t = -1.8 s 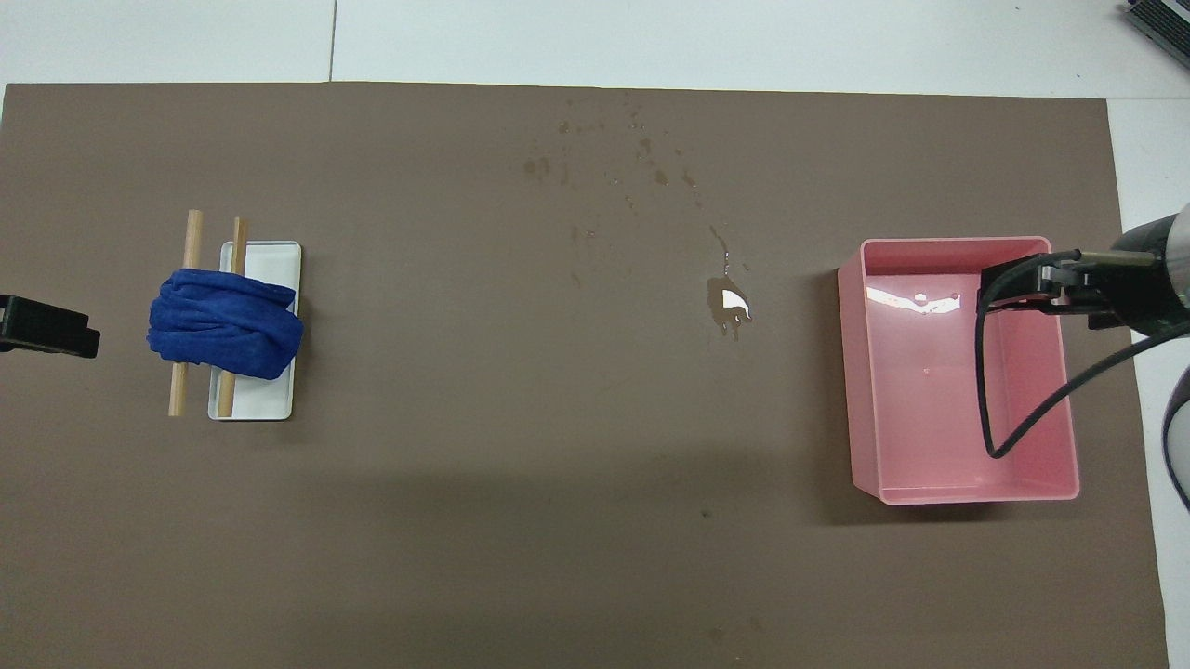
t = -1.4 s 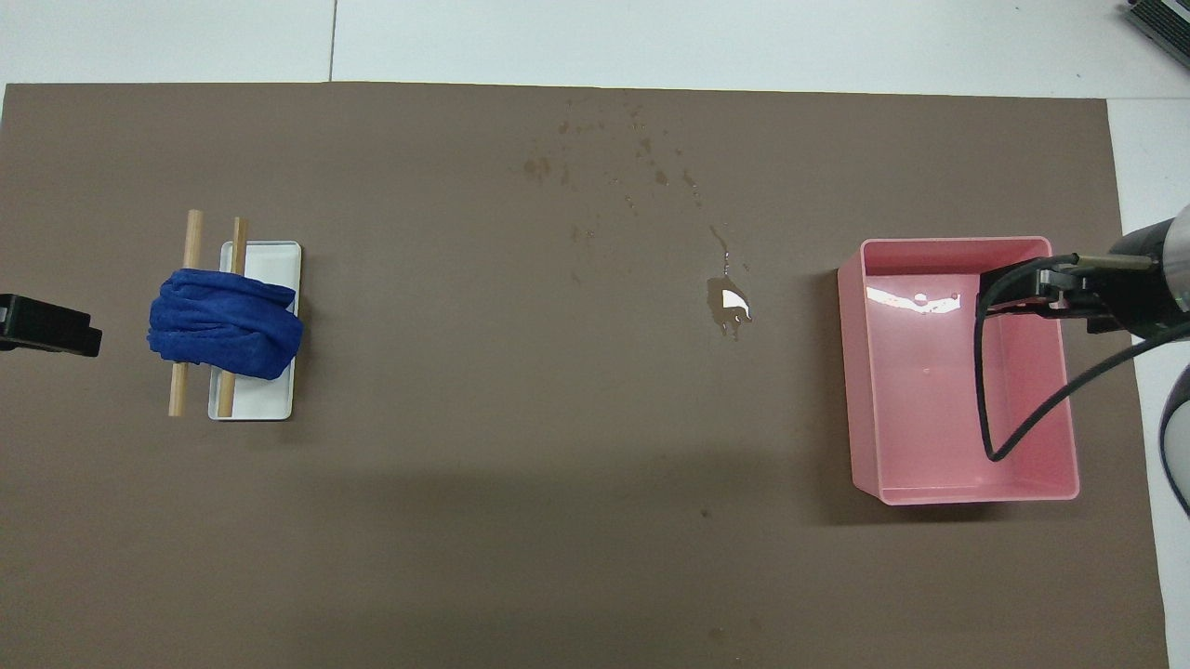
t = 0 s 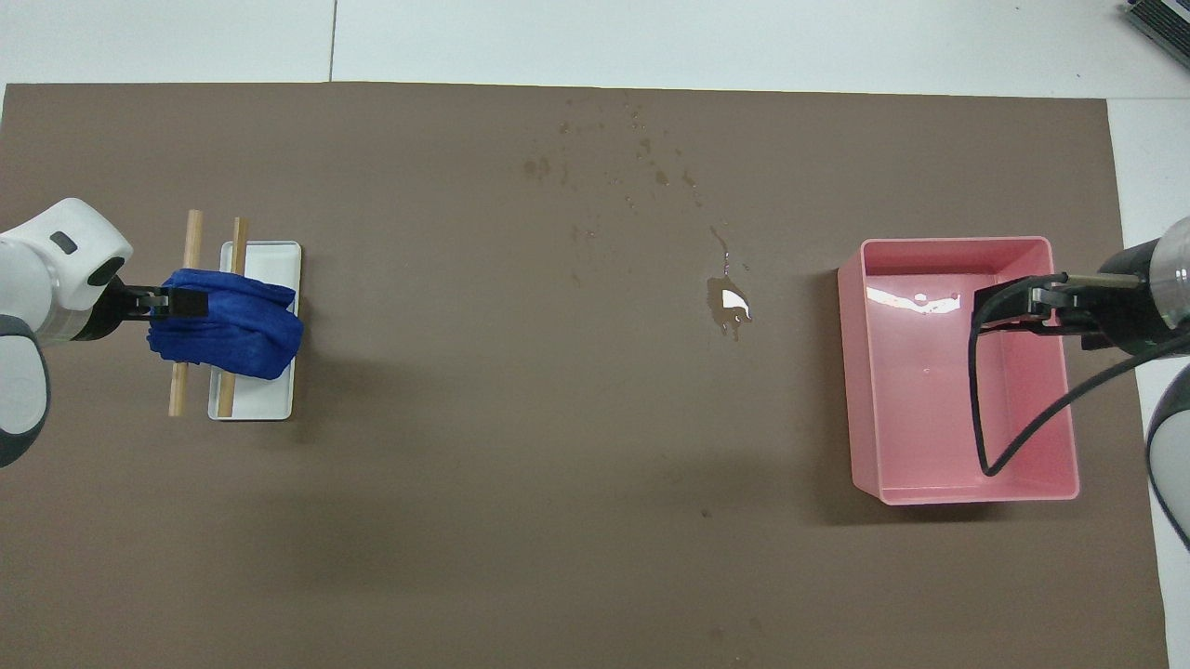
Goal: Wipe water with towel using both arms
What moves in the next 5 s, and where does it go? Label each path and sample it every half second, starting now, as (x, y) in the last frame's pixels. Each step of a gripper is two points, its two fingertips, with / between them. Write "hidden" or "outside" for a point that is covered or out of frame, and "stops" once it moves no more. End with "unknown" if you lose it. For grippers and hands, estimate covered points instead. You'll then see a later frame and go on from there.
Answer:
blue towel: (225, 322) (225, 322) (227, 320) (222, 316) (243, 311) (303, 309) (414, 314) (509, 323) (580, 329) (596, 333) (594, 334)
robot's left gripper: (196, 307)/(116, 309) (198, 308)/(134, 310) (182, 308)/(161, 309) (168, 305)/(161, 305) (163, 289)/(157, 291) (252, 272)/(249, 280) (355, 270)/(355, 279) (466, 286)/(466, 296) (540, 291)/(540, 301) (559, 301)/(559, 311) (570, 301)/(571, 312)
robot's right gripper: (1083, 337)/(979, 324) (1083, 337)/(979, 324) (1083, 336)/(979, 323) (1083, 336)/(979, 323) (1084, 336)/(979, 323) (1081, 337)/(977, 324) (1031, 346)/(931, 324) (868, 376)/(807, 290) (676, 357)/(667, 244) (630, 346)/(628, 234) (606, 362)/(600, 252)

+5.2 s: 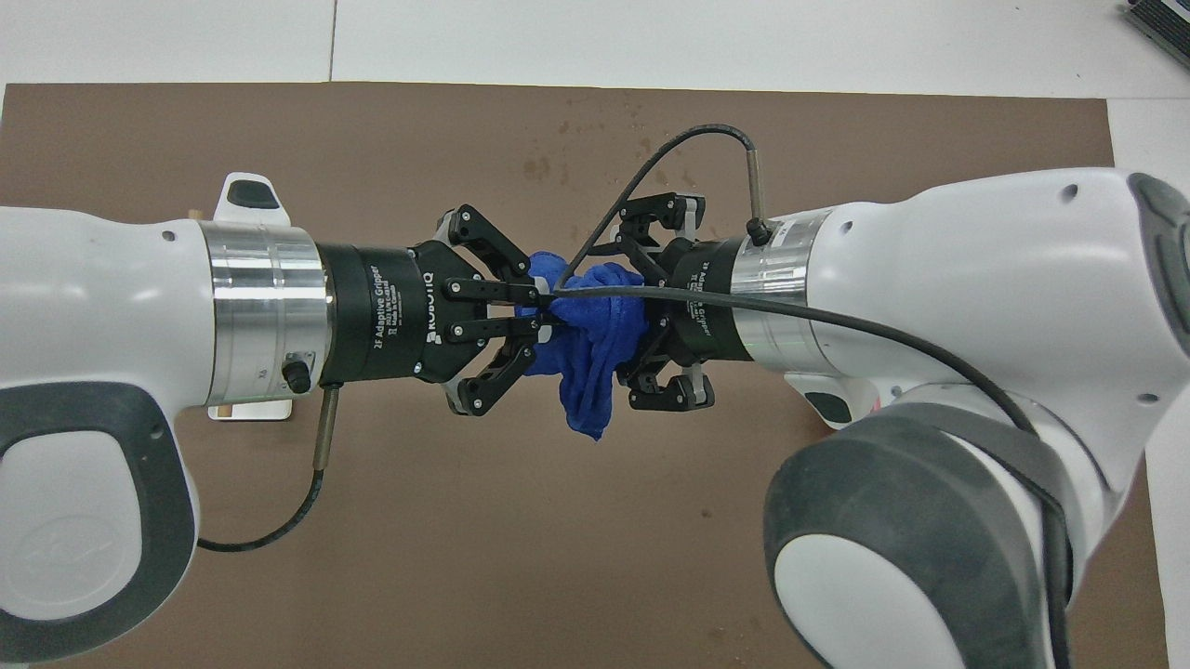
blue towel: (593, 334) (590, 334) (596, 331) (615, 313) (646, 249) (676, 201) (706, 226) (720, 266) (721, 297) (722, 333) (728, 364)
robot's left gripper: (569, 301)/(570, 312) (569, 301)/(569, 312) (568, 290)/(571, 325) (495, 235)/(494, 352) (400, 212)/(362, 309) (277, 248)/(188, 297) (175, 295)/(67, 302) (184, 280)/(80, 277) (157, 315)/(50, 313) (165, 333)/(60, 329) (161, 336)/(56, 332)
robot's right gripper: (604, 359)/(598, 257) (593, 332)/(590, 306) (610, 333)/(606, 315) (650, 298)/(644, 282) (695, 209)/(687, 195) (697, 178)/(689, 169) (737, 193)/(729, 186) (735, 256)/(727, 250) (737, 306)/(728, 300) (740, 343)/(731, 337) (746, 378)/(736, 372)

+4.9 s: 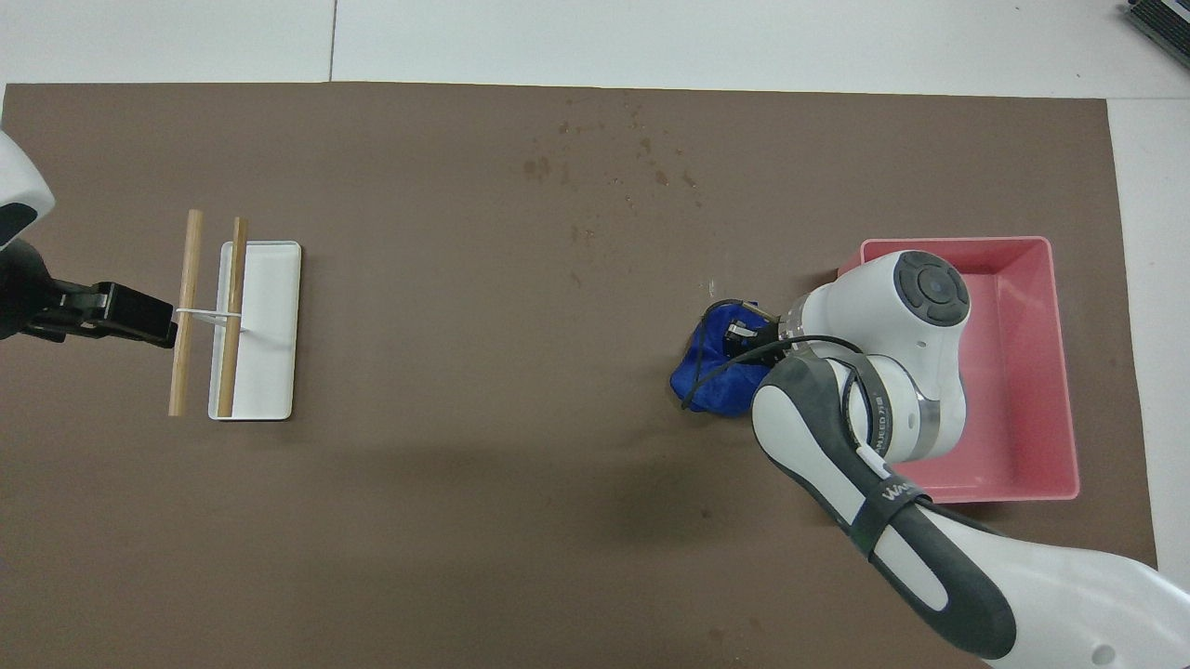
blue towel: (725, 361) (737, 375) (758, 369) (743, 391) (731, 388) (721, 303) (711, 230) (741, 250) (835, 295) (919, 353) (954, 401)
robot's left gripper: (161, 336)/(56, 332) (161, 336)/(56, 332) (161, 336)/(56, 332) (160, 321)/(55, 317) (160, 308)/(55, 303) stops
robot's right gripper: (744, 372)/(735, 367) (753, 366)/(744, 360) (780, 366)/(769, 360) (767, 402)/(756, 396) (748, 357)/(739, 351) (739, 266)/(730, 260) (731, 197)/(722, 190) (760, 217)/(751, 209) (857, 261)/(845, 254) (984, 330)/(970, 325) (972, 377)/(958, 373)

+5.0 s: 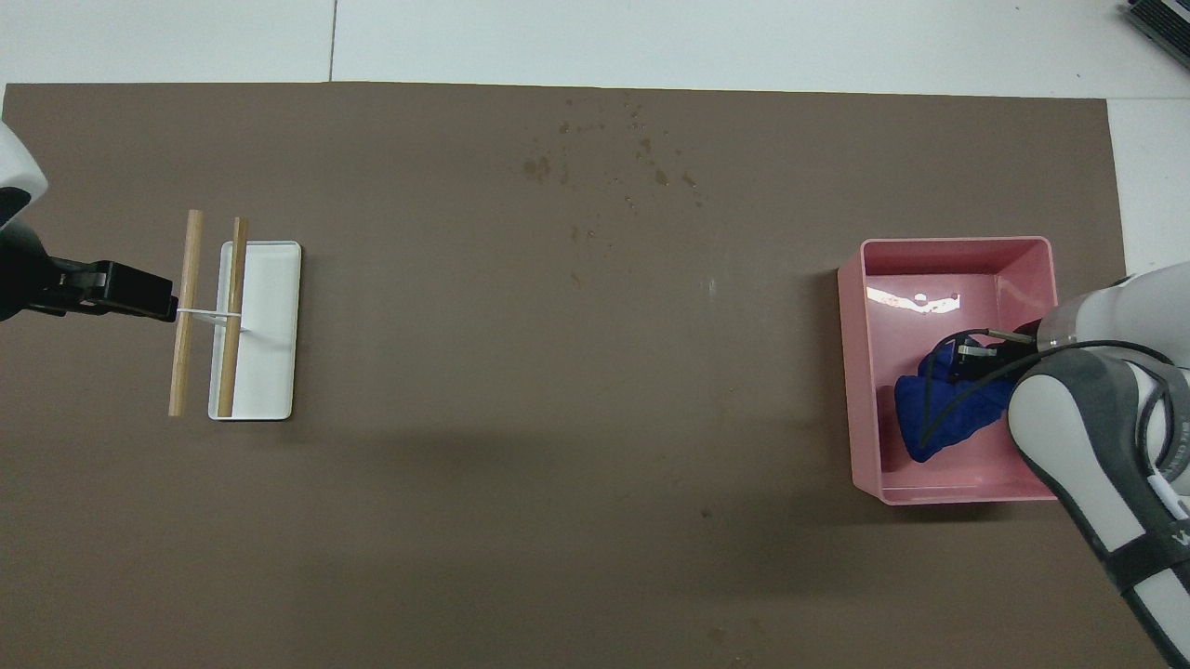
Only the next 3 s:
robot's right gripper: (971, 379)/(954, 375) (1017, 375)/(945, 359) (1061, 311)/(969, 304) (1122, 305)/(1016, 298) (1124, 322)/(1017, 315) (1121, 332)/(1016, 324) (1119, 335)/(1014, 327)

